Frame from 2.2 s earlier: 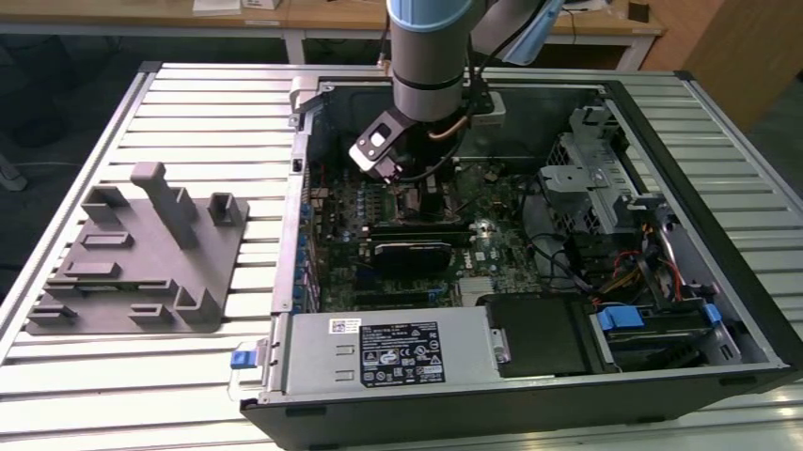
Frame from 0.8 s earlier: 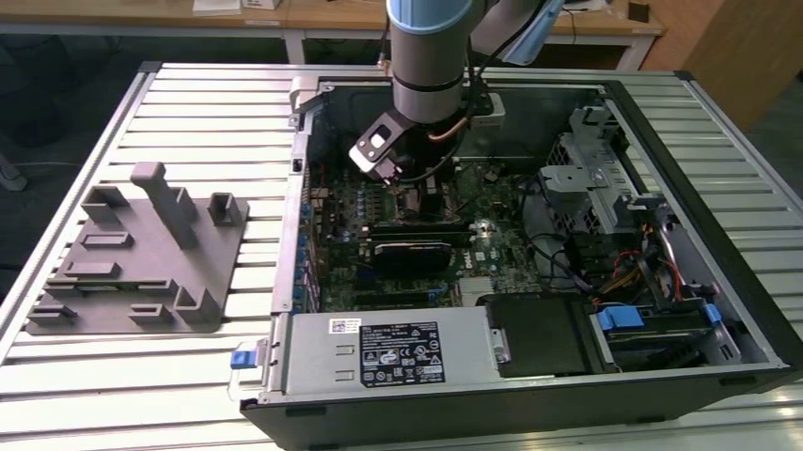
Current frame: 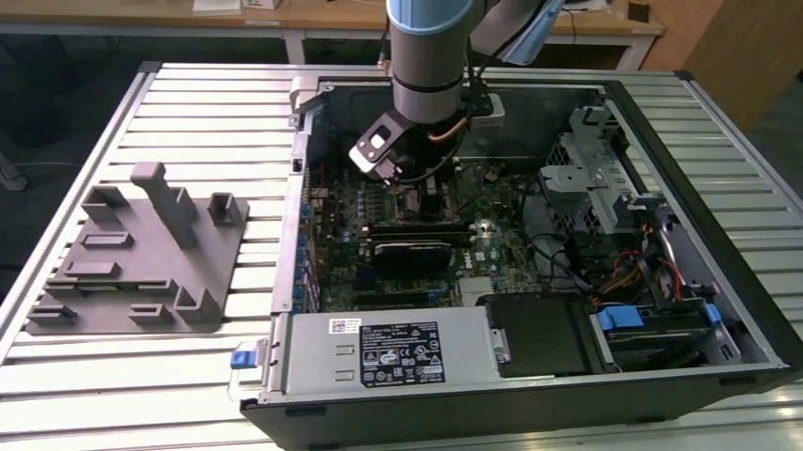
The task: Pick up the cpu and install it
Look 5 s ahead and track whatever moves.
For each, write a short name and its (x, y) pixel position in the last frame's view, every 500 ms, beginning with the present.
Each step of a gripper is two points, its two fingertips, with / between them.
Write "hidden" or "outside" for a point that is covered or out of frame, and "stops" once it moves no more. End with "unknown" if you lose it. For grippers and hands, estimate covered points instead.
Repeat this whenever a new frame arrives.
gripper: (425, 216)/(422, 193) (425, 216)/(422, 193) (425, 217)/(422, 193) (426, 218)/(422, 191) (426, 215)/(423, 188) (426, 212)/(423, 185) (426, 212)/(423, 185) (426, 208)/(423, 190) (425, 204)/(424, 195) stops

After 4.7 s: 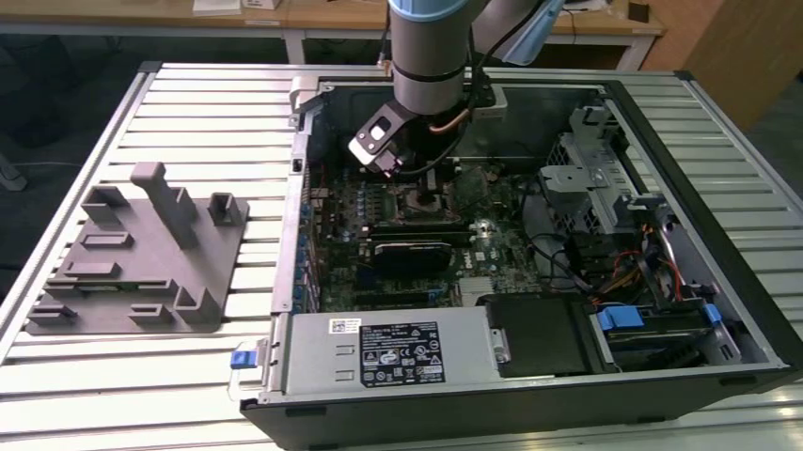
gripper: (425, 200)/(425, 199) (425, 200)/(425, 200) (425, 201)/(425, 200) (424, 201)/(424, 201) (424, 202)/(424, 201) (424, 202)/(424, 202) (424, 202)/(424, 202) (425, 199)/(425, 199) (426, 193)/(426, 192) (427, 184)/(427, 184) (428, 178)/(428, 178)

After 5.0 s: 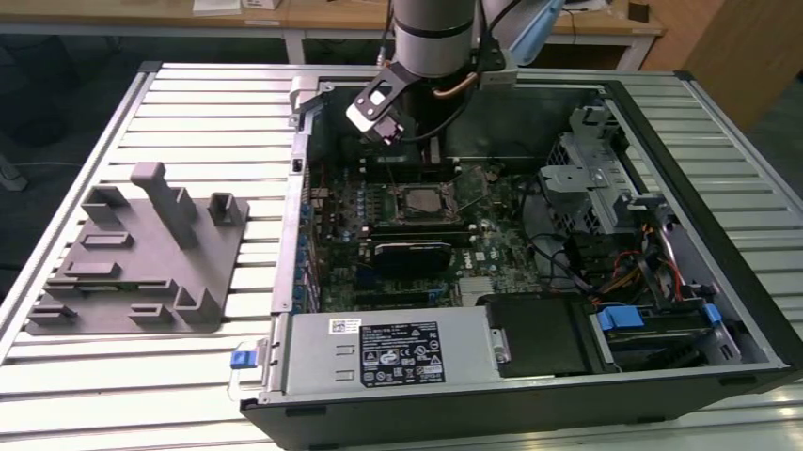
gripper: (428, 178)/(428, 178) (428, 177)/(428, 176) (428, 176)/(428, 176) (430, 176)/(430, 176) (435, 176)/(435, 176) (441, 176)/(441, 176) (449, 176)/(449, 176) (457, 176)/(457, 176) (464, 176)/(464, 175) (471, 176)/(471, 175) (478, 176)/(478, 175)

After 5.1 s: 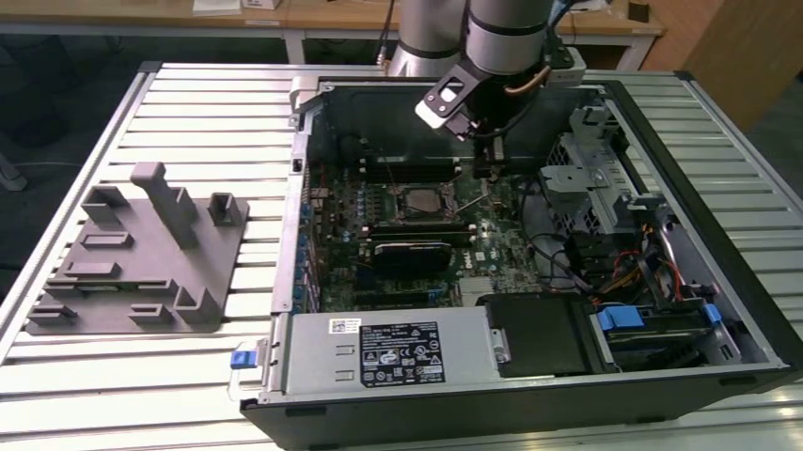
gripper: (479, 176)/(479, 175) (487, 176)/(487, 175) (492, 175)/(492, 175) (496, 175)/(496, 175) (498, 176)/(498, 175) (498, 178)/(498, 178) (497, 180)/(497, 180) (496, 182)/(496, 182) (494, 182)/(494, 182) (487, 182)/(487, 182) (477, 182)/(477, 182)

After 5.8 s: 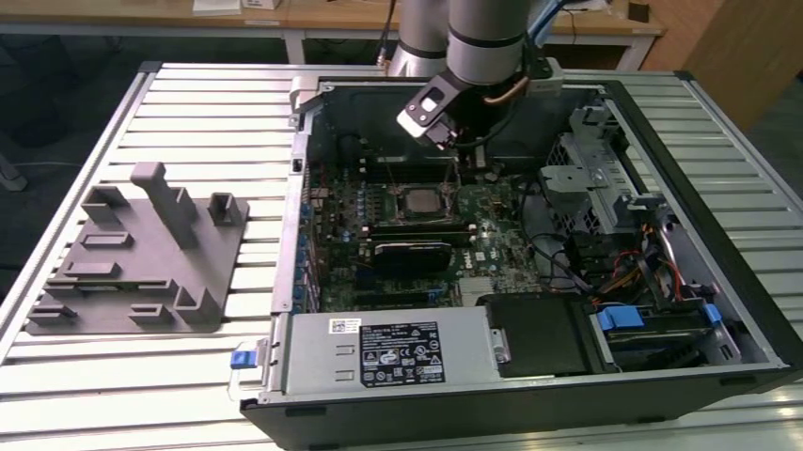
metal CPU socket retention frame: (450, 184) (447, 184) (444, 184) (441, 185) (437, 189) (432, 193) (428, 197) stops
gripper: (465, 182)/(465, 182) (464, 182)/(464, 182) (463, 182)/(463, 182) (455, 183)/(454, 183) (453, 183)/(453, 183) (452, 183)/(452, 183) (445, 184)/(445, 183) (441, 185)/(441, 185) (437, 186)/(437, 186) (432, 187)/(432, 187) (430, 189)/(430, 189)

